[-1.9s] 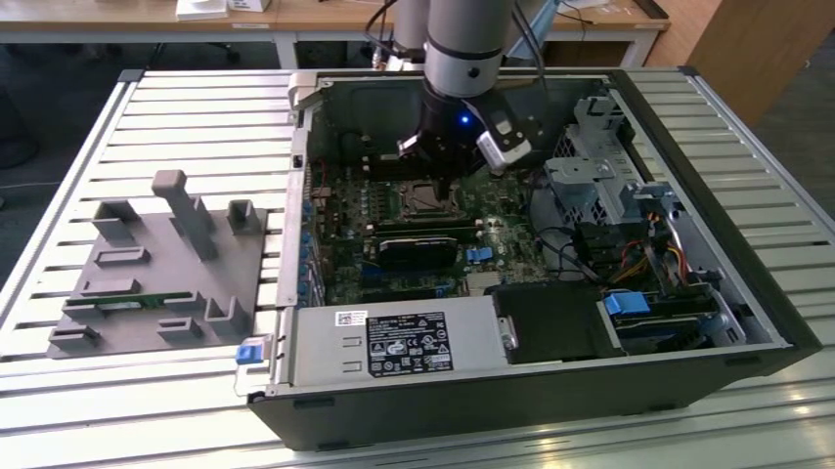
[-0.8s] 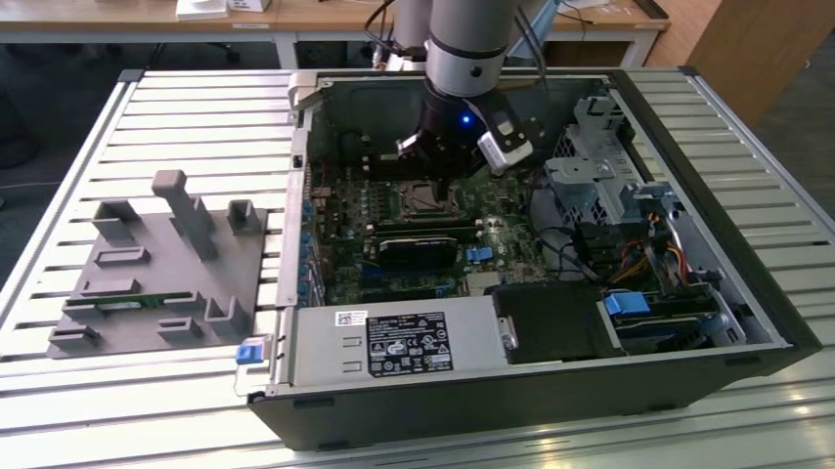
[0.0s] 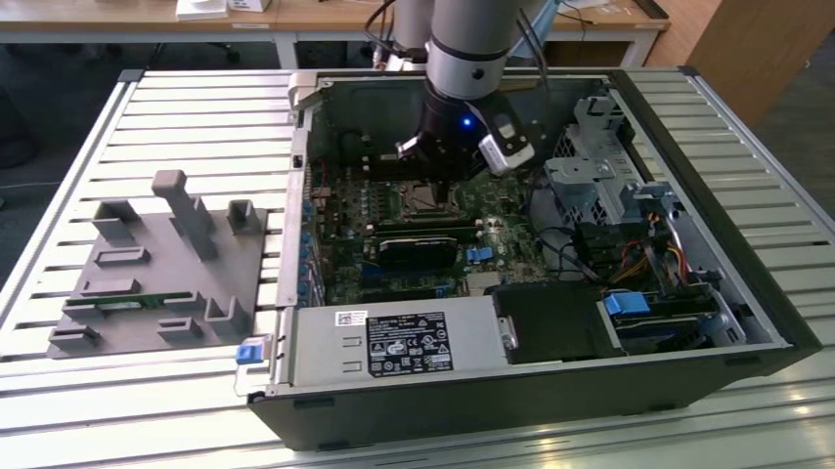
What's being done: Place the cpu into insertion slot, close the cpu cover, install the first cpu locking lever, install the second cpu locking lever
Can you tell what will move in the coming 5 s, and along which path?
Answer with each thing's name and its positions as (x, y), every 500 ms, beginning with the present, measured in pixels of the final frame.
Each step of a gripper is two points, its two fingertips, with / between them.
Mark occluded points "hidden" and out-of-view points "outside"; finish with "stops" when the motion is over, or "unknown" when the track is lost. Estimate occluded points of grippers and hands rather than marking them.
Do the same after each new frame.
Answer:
second metal CPU locking lever: (453, 202) (452, 203) (452, 204) (451, 205) (448, 206) (446, 207) (443, 209) (441, 210) stops
gripper: (440, 205)/(439, 205) (441, 207)/(440, 207) (442, 209)/(441, 209) (442, 211)/(441, 211) (438, 211)/(437, 211) (432, 212)/(431, 212) (426, 213)/(426, 214) (425, 217)/(424, 217) stops

